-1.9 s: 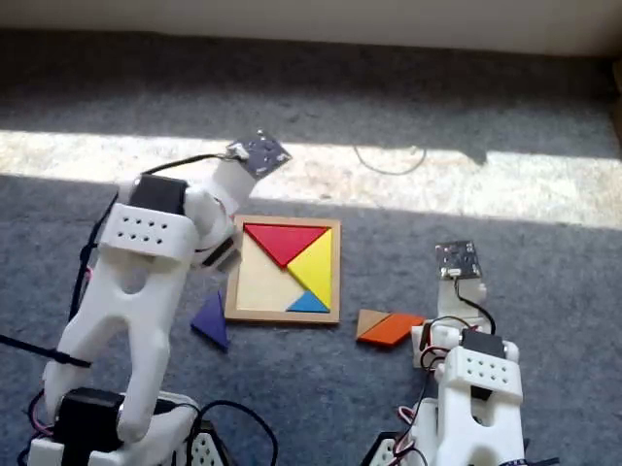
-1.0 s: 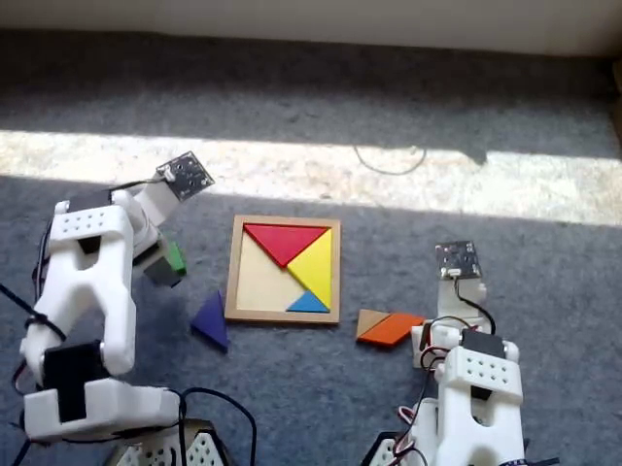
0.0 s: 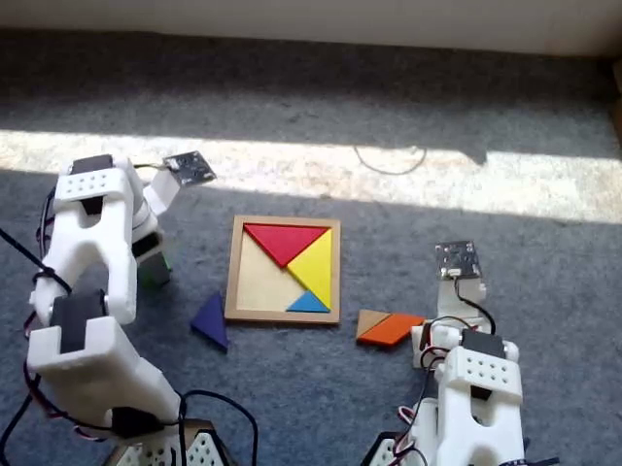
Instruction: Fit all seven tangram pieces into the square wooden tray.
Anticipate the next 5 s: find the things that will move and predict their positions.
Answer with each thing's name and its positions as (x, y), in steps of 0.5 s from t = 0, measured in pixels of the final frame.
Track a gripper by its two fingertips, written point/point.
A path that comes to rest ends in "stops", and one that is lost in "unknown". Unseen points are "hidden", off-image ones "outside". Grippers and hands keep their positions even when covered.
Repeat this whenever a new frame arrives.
green square piece: (153, 264) (229, 267) (267, 280) (275, 282) (279, 290) (286, 289) (290, 290) hidden hidden hidden (292, 290)
left gripper: (161, 282)/(144, 250) (250, 281)/(222, 255) (287, 294)/(258, 269) (294, 291)/(267, 268) (288, 285)/(271, 269) (271, 291)/(261, 282) (275, 288)/(264, 277) (296, 303)/(280, 286) (349, 325)/(329, 305) (379, 332)/(358, 312) (381, 329)/(360, 310)
right gripper: (426, 346)/(437, 346) (426, 346)/(437, 346) (426, 346)/(437, 346) (426, 346)/(437, 346) (426, 346)/(437, 346) (426, 346)/(437, 346) (426, 346)/(437, 346) (443, 343)/(454, 345) (464, 343)/(474, 348) (471, 345)/(481, 350) (471, 345)/(481, 350)

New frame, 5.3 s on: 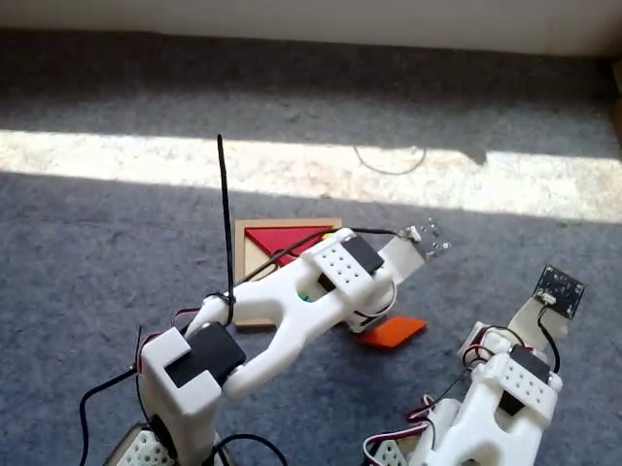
left gripper: (375, 326)/(359, 310) (378, 333)/(364, 317) (374, 329)/(363, 317) (379, 333)/(365, 318) (385, 337)/(366, 319) (390, 340)/(368, 320) (382, 328)/(363, 311) (336, 308)/(329, 290) (292, 303)/(296, 281) (288, 295)/(292, 276) (287, 293)/(279, 278)

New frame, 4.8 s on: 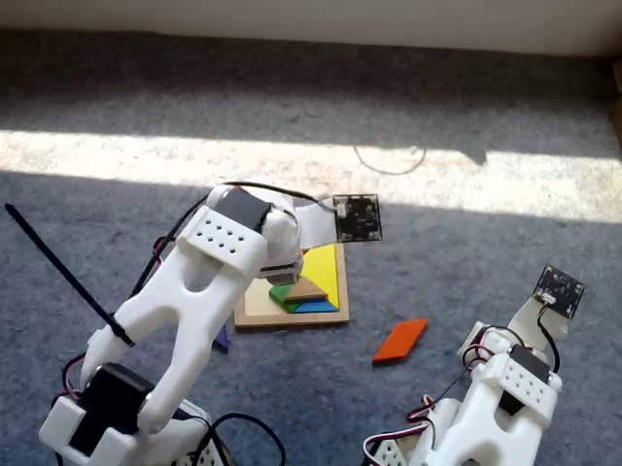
green square piece: (292, 290) (292, 290) (290, 290) (290, 290) (271, 292) (253, 293) stops
small tan triangle piece: (305, 290) (306, 290) (302, 284) (302, 284) (293, 283) (285, 282) (285, 284) (281, 280) (268, 263) (267, 264) hidden
left gripper: (285, 282)/(283, 268) (291, 310)/(274, 293) (272, 281)/(261, 270) (307, 290)/(296, 279) (291, 286)/(277, 272) (275, 282)/(259, 265) (288, 287)/(271, 270) (289, 284)/(272, 267) (268, 267)/(253, 251) (259, 261)/(247, 247) (265, 278)/(249, 260)

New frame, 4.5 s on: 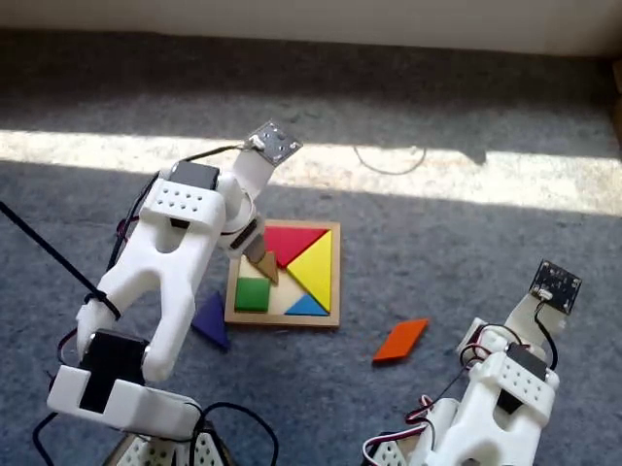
green square piece: (253, 293) (254, 294) (255, 294) (256, 295) (265, 294) (275, 293) (283, 292) (286, 290) (286, 290) (285, 290) (282, 286)
small tan triangle piece: (267, 264) hidden hidden hidden hidden hidden hidden (264, 262) (262, 262) (261, 260) (260, 249)
left gripper: (259, 261)/(247, 247) (265, 278)/(249, 260) (270, 294)/(252, 273) (276, 311)/(255, 286) (277, 310)/(257, 286) (279, 308)/(260, 286) (278, 297)/(260, 277) (270, 276)/(254, 259) (248, 277)/(235, 263) (245, 263)/(234, 253) (244, 255)/(233, 244)

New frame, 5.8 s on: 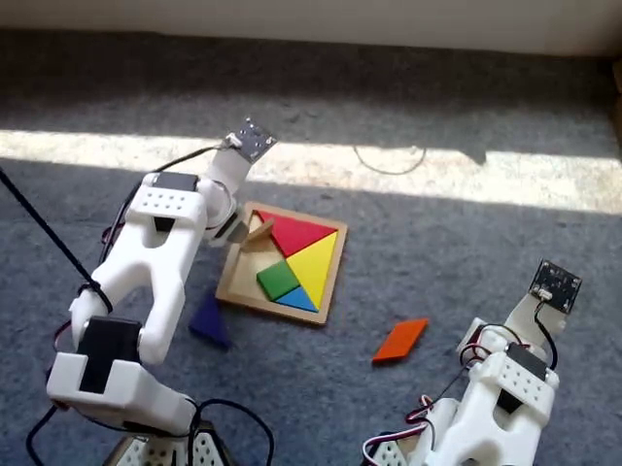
small tan triangle piece: (259, 232) hidden hidden (268, 252) (265, 242) (261, 218) (259, 221) (258, 226) (260, 236) (268, 244) (270, 243)
small blue triangle piece: (297, 300) (297, 300) (297, 300) (297, 299) (293, 296) (287, 290) stops
left gripper: (243, 242)/(232, 231) (265, 256)/(254, 244) (275, 266)/(261, 250) (266, 266)/(252, 246) (261, 253)/(248, 235) (256, 226)/(243, 211) (256, 212)/(244, 199) (256, 220)/(245, 208) (264, 233)/(253, 222) (276, 243)/(267, 234) (268, 249)/(258, 240)

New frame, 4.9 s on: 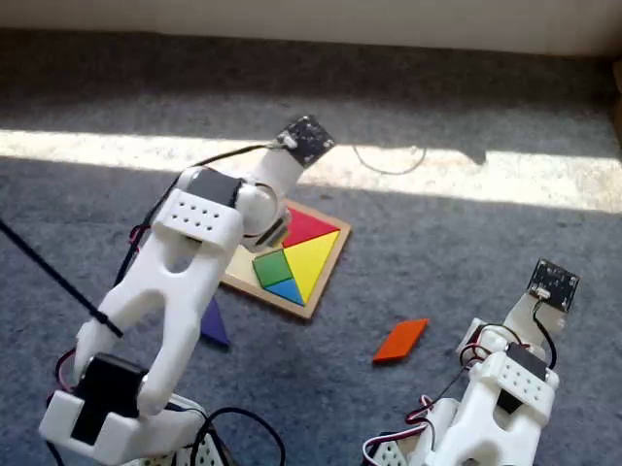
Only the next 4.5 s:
orange parallelogram piece: (400, 340) (400, 340) (400, 340) (400, 340) (400, 340) (400, 347) (392, 341) (380, 335) (372, 334) (354, 304)
left gripper: (281, 243)/(271, 233) (216, 274)/(205, 269) (151, 306)/(139, 305) (142, 320)/(130, 320) stops
right gripper: (469, 340)/(479, 346) (438, 322)/(450, 326) (408, 304)/(420, 306) (384, 312)/(401, 315) (384, 331)/(413, 338) (387, 336)/(412, 342) (377, 328)/(407, 334) (361, 304)/(398, 309) (354, 317)/(387, 327) (338, 291)/(368, 299)

